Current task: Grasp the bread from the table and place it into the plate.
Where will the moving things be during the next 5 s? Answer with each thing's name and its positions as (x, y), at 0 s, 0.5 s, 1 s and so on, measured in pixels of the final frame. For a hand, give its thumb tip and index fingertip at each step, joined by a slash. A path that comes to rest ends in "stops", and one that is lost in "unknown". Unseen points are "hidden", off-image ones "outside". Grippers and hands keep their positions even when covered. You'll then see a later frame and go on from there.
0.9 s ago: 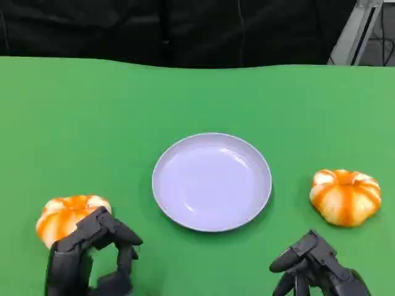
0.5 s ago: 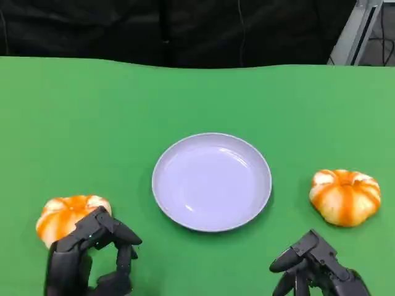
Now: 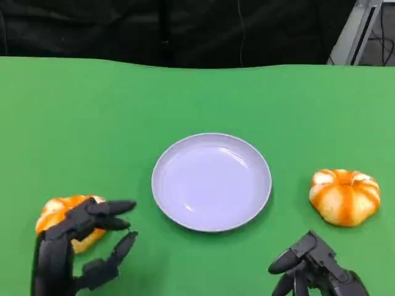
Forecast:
orange striped bread: (73, 224) (73, 224) (75, 221) (77, 210) (79, 204) (126, 179) (178, 162) (197, 170) (209, 182) (213, 185) (213, 185)
left robot hand: (135, 233)/(135, 204) (106, 250)/(97, 183) (99, 250)/(90, 187) (99, 231)/(98, 186) (96, 213)/(98, 185) (138, 194)/(145, 165) (188, 177)/(198, 148) (194, 186)/(211, 140) (189, 201)/(215, 133) (168, 229)/(175, 154) (142, 225)/(149, 189)
right robot hand: (273, 295)/(269, 270) (270, 295)/(265, 273) (268, 295)/(264, 272) (270, 295)/(265, 273) (267, 295)/(263, 271) (266, 295)/(262, 269) (263, 295)/(258, 271) (261, 295)/(256, 272) (259, 295)/(254, 273) (259, 295)/(253, 272) (263, 295)/(258, 272)

